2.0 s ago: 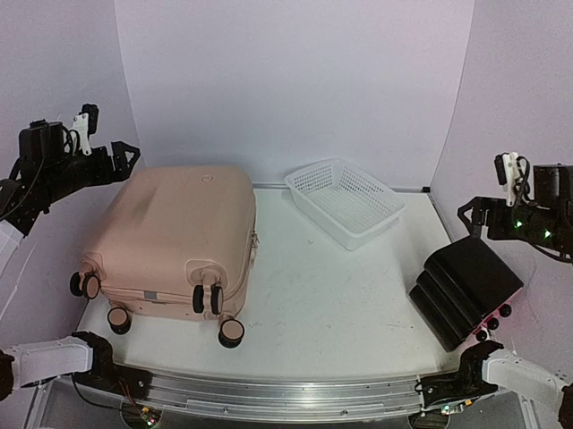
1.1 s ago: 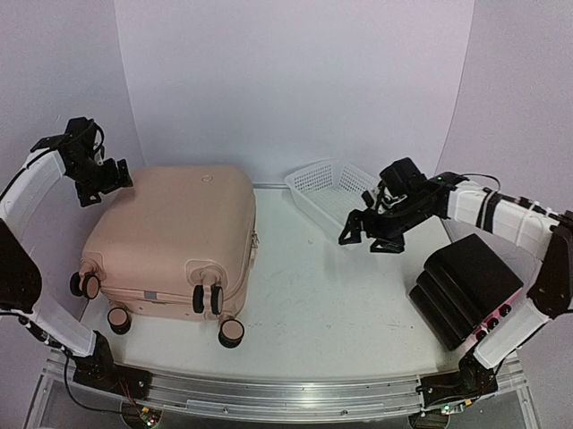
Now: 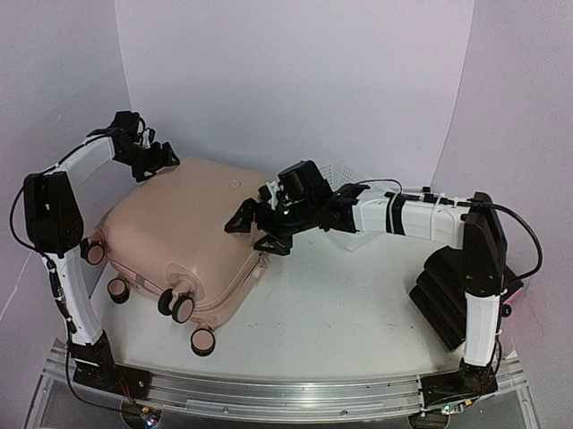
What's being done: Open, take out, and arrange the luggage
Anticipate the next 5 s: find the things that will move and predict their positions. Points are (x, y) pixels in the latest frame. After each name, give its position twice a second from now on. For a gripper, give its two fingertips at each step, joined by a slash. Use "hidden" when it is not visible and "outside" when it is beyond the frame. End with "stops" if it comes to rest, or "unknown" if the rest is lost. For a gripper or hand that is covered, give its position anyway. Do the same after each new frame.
pink hard-shell suitcase: (186, 241) (200, 245) (201, 245) (201, 245) (211, 235) (217, 231) stops
robot's left gripper: (161, 177)/(182, 165) (174, 171)/(201, 164) (129, 236)/(158, 223) (127, 253)/(157, 234) (133, 218)/(164, 204) (140, 211)/(170, 201) (137, 218)/(162, 206) (127, 236)/(153, 226) (108, 252)/(136, 234) (104, 278)/(128, 243) (125, 269)/(132, 249)
robot's right gripper: (225, 231)/(253, 248) (248, 275)/(280, 269) (294, 215)/(324, 220) (266, 190)/(290, 205) (272, 201)/(297, 216) (279, 279)/(312, 266) (238, 307)/(257, 297) (231, 289)/(246, 282) (239, 283)/(240, 282) stops

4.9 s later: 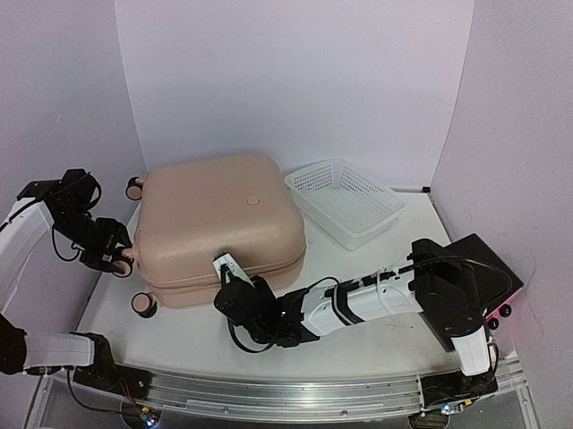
pink hard-shell suitcase: (217, 231) (217, 231) (215, 230) (216, 228) (212, 228) (209, 236) (209, 239) (209, 243) (212, 247) stops
robot's left gripper: (123, 272)/(132, 249) (127, 268)/(131, 250) (125, 266)/(130, 248) (123, 262)/(128, 245) (109, 230)/(121, 218) (106, 222)/(138, 208) (224, 182)/(253, 190) (281, 186)/(304, 200) (280, 188)/(301, 203) (275, 192)/(294, 207) (265, 202)/(285, 217)
robot's right gripper: (239, 284)/(239, 284) (260, 281)/(260, 281) (300, 268)/(300, 268) (309, 250)/(309, 250) (282, 267)/(282, 267) (251, 300)/(251, 300) (248, 306)/(248, 306) (245, 314)/(245, 314) (270, 304)/(270, 304) (300, 265)/(300, 265) (313, 231)/(313, 231)

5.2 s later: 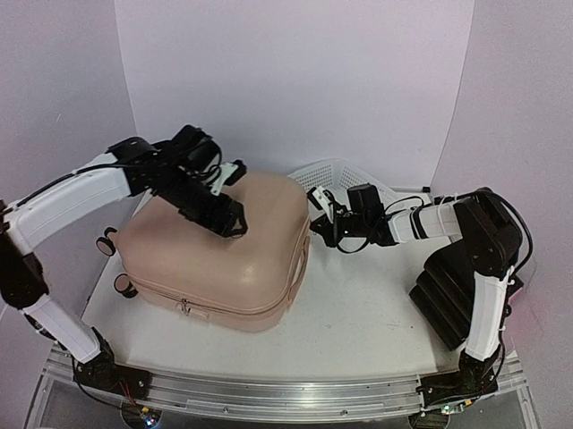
pink hard-shell suitcase: (214, 245) (214, 245) (214, 247) (210, 248) (214, 248) (218, 246) (223, 243) (227, 240) (225, 238) (222, 236) (221, 233)
robot's left gripper: (219, 220)/(244, 230) (98, 235)/(125, 206) (111, 250)/(124, 225) (111, 233)/(122, 220) (116, 214)/(128, 204) (118, 209)/(132, 201) (125, 198)/(139, 194) (132, 194)/(141, 192) (125, 197)/(149, 189) (134, 218)/(159, 207) (135, 258)/(154, 246)
robot's right gripper: (312, 226)/(312, 226) (313, 228)/(313, 228) (313, 234)/(313, 234) (301, 257)/(301, 257) (314, 264)/(314, 264) (321, 242)/(321, 242) (302, 223)/(302, 223) (316, 218)/(327, 209) (330, 247)/(361, 248) (293, 285)/(313, 297) (289, 277)/(294, 280)

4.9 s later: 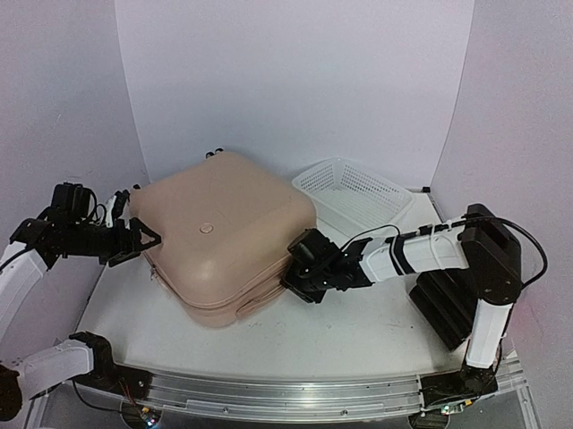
pink hard-shell suitcase: (220, 235) (226, 230) (231, 226) stops
robot's left gripper: (140, 250)/(160, 239) (137, 273)/(154, 260) (177, 286)/(190, 285) (191, 273)/(197, 274) (196, 274)/(199, 274) (198, 271)/(202, 271) (199, 269)/(202, 269) (197, 272)/(201, 272) (199, 272)/(199, 272) (159, 258)/(160, 258) (142, 249)/(142, 249)
robot's right gripper: (284, 280)/(295, 288) (314, 250)/(316, 251) (316, 248)/(318, 248) stops

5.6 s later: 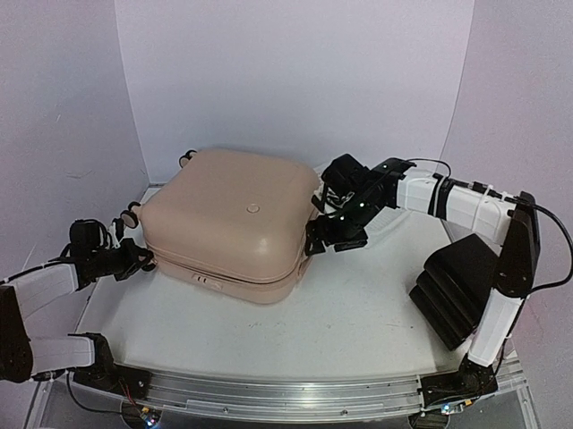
robot's left gripper: (152, 254)/(152, 254) (161, 265)/(161, 265) (152, 264)/(152, 264) (145, 257)/(146, 257) (137, 248)/(137, 248) (136, 245)/(136, 245) (136, 243)/(137, 242) (139, 244)/(140, 244) (144, 243)/(144, 243) (146, 233)/(146, 233) (158, 217)/(158, 217)
robot's right gripper: (306, 254)/(334, 250) (236, 249)/(260, 217) (212, 250)/(231, 214) (216, 247)/(235, 213) (276, 217)/(308, 211) (304, 253)/(326, 259) (300, 255)/(310, 258) (309, 250)/(311, 251) (315, 246)/(318, 247) stops

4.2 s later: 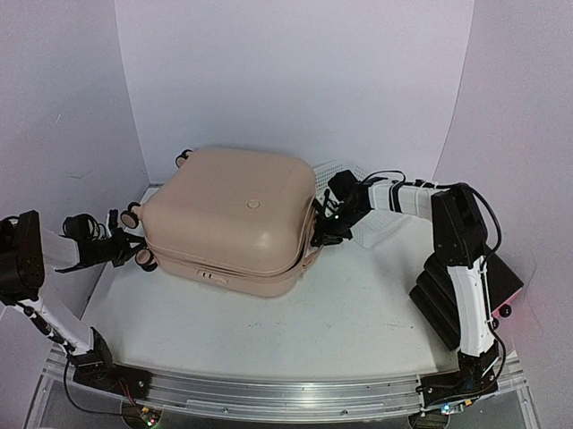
pink hard-shell suitcase: (230, 220) (233, 215) (237, 211) (242, 214) (245, 220) (246, 223) (246, 223) (240, 227) (257, 229) (265, 231) (265, 231)
white perforated basket: (362, 200) (364, 201) (366, 201) (370, 201) (371, 201) (372, 201) (372, 201) (376, 201) (383, 200) stops
robot's left gripper: (144, 241)/(144, 240) (150, 227)/(150, 227) (164, 209)/(164, 209) (144, 199)/(149, 193) (118, 222)/(129, 206) (130, 180)/(147, 170) (174, 184)/(192, 176) (161, 216)/(179, 209) (225, 267)/(247, 266) (169, 217)/(197, 217) (177, 274)/(199, 281)
robot's right gripper: (315, 246)/(318, 246) (316, 244)/(319, 244) (318, 241)/(321, 241) (325, 241)/(329, 241) (328, 251)/(349, 250) (336, 253)/(366, 257) (316, 209)/(337, 232) (295, 181)/(313, 202) (295, 151)/(316, 167) (320, 213)/(348, 200) (294, 304)/(273, 259)

